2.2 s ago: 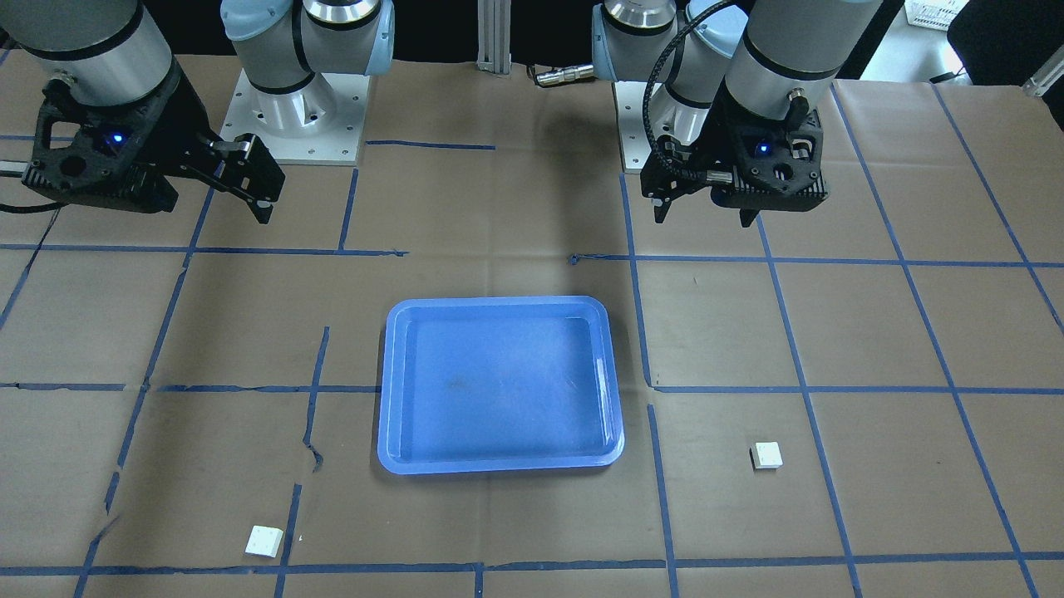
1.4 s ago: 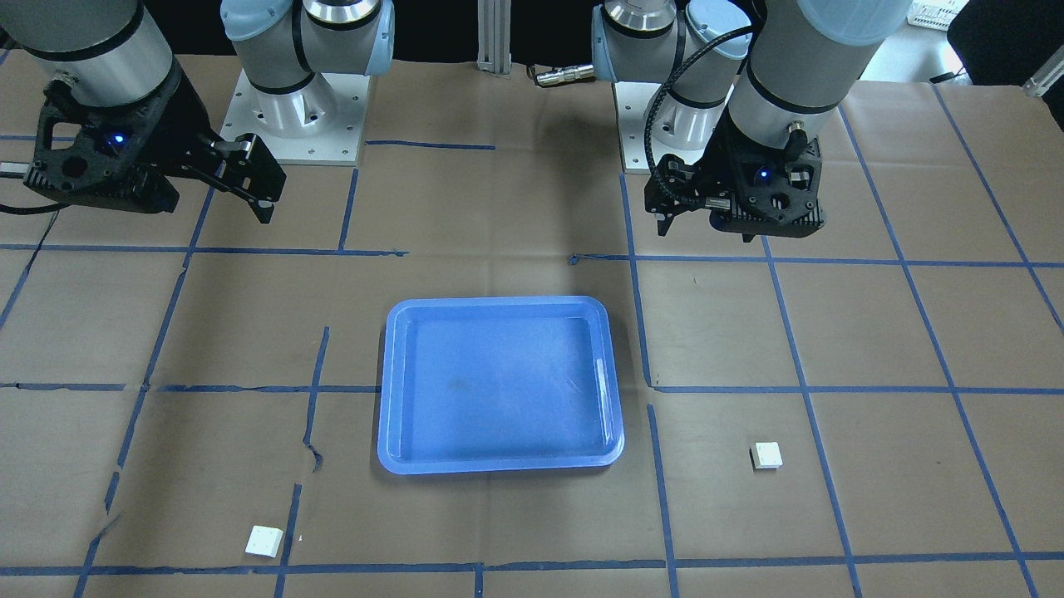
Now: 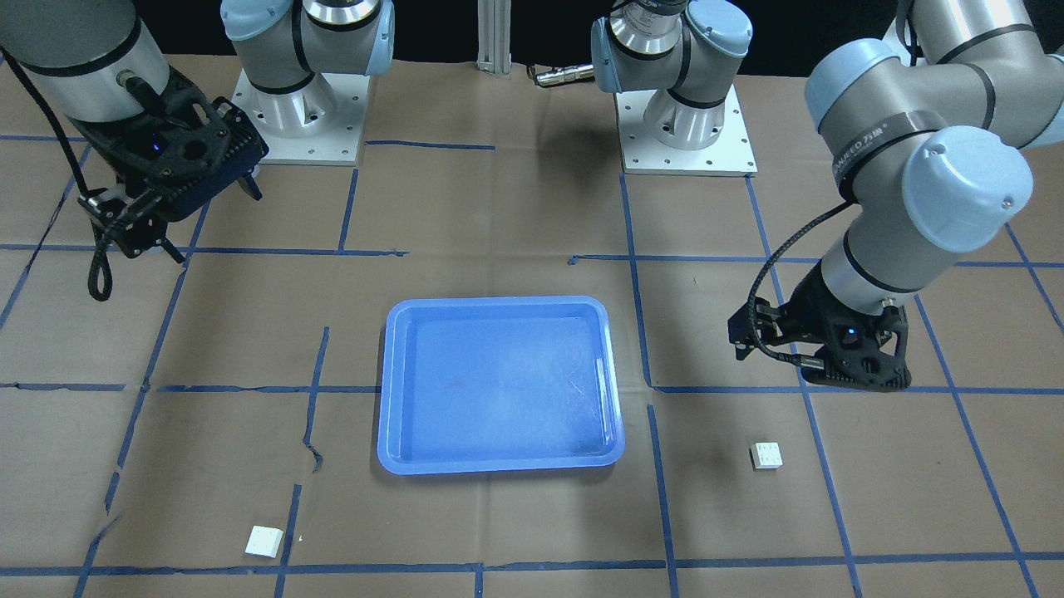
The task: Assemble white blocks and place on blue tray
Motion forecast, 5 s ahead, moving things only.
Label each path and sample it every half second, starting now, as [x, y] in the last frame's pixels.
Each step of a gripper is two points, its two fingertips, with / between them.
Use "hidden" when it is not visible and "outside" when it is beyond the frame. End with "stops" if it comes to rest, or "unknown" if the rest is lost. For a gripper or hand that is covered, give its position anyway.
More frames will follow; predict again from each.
small white block: [765, 455] [765, 455] [765, 455] [765, 455] [765, 455] [751, 450] [672, 424] [573, 391] [549, 385] [524, 380] [518, 381]
robot's left gripper: [810, 359]/[739, 351] [815, 422]/[748, 417] [798, 451]/[736, 446] [791, 451]/[733, 448] [778, 456]/[753, 454] [780, 455]/[758, 443] [687, 438]/[674, 416] [568, 396]/[565, 373] [534, 386]/[533, 365] [520, 380]/[519, 359] [514, 383]/[512, 362]
robot's right gripper: [255, 201]/[183, 256] [238, 251]/[187, 322] [200, 352]/[154, 438] [178, 434]/[144, 527] [201, 465]/[177, 553] [231, 481]/[207, 561] [261, 485]/[237, 559] [268, 494]/[244, 566] [276, 488]/[253, 557] [275, 492]/[253, 558] [271, 518]/[261, 549]

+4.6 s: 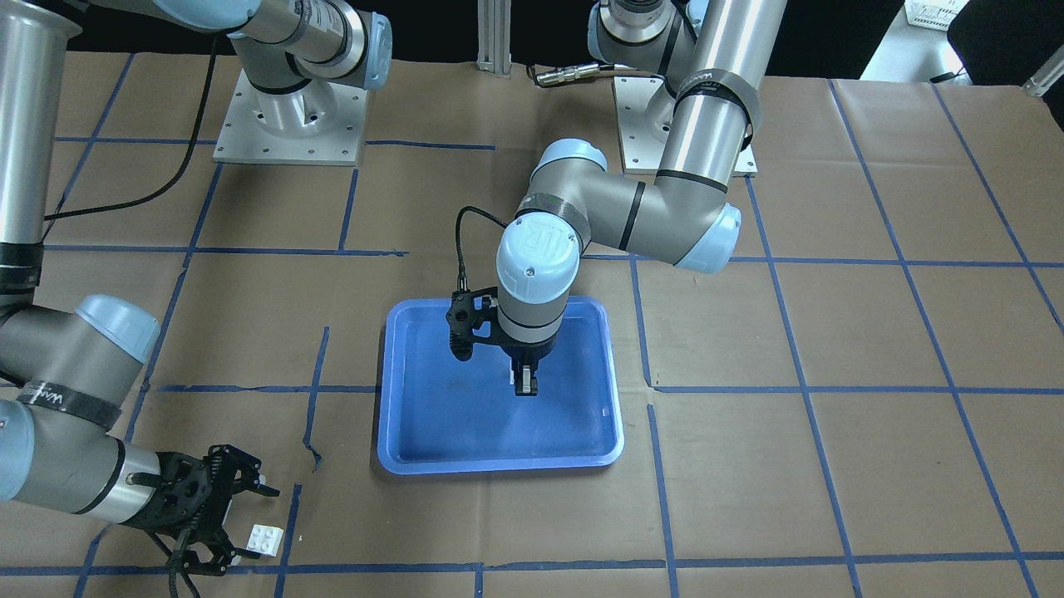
small white block: [263, 540] [259, 541] [256, 543] [289, 508] [323, 472] [363, 442] [416, 432] [457, 415] [483, 396] [485, 391] [488, 389]
robot's left gripper: [519, 380]/[518, 359] [514, 384]/[511, 362] [515, 394]/[510, 348] [530, 356]/[521, 299] [595, 241]/[572, 183] [661, 183]/[610, 132] [728, 187]/[649, 156] [754, 165]/[670, 157] [760, 160]/[679, 159] [782, 164]/[703, 167] [781, 172]/[703, 174]
robot's right gripper: [275, 497]/[256, 555] [271, 520]/[260, 549] [263, 528]/[253, 556] [244, 534]/[233, 564] [277, 478]/[269, 507] [369, 427]/[368, 453] [444, 413]/[442, 437] [474, 396]/[473, 418] [485, 385]/[484, 406] [486, 381]/[485, 402] [492, 377]/[491, 398]

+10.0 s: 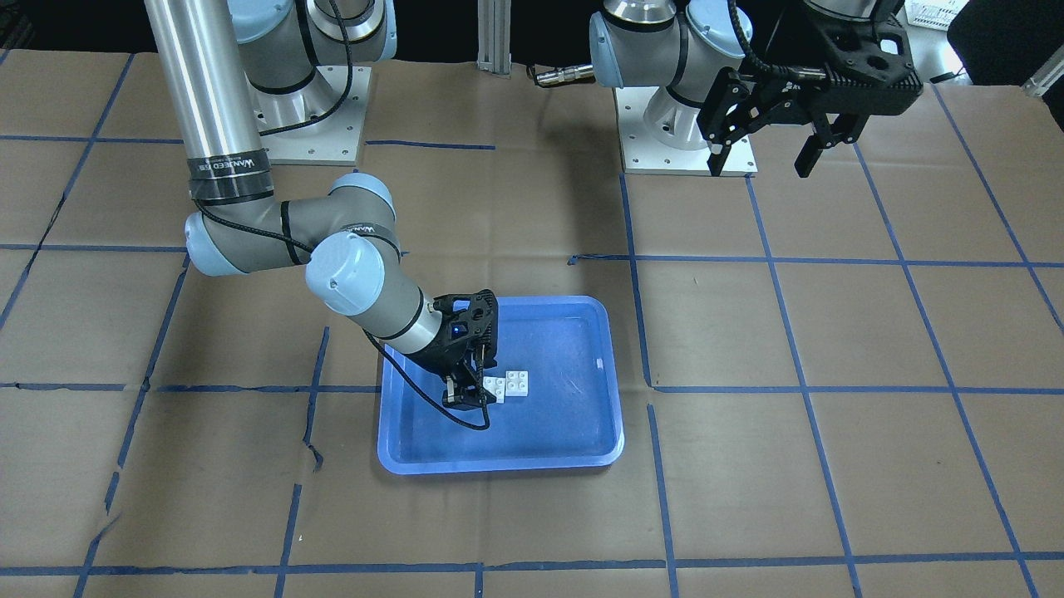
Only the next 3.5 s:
robot's right gripper: [493, 367]/[492, 400] [493, 367]/[492, 400] [490, 355]/[484, 410] [465, 332]/[448, 392] [397, 317]/[349, 372] [330, 263]/[253, 293] [299, 208]/[211, 212] [283, 194]/[196, 193]

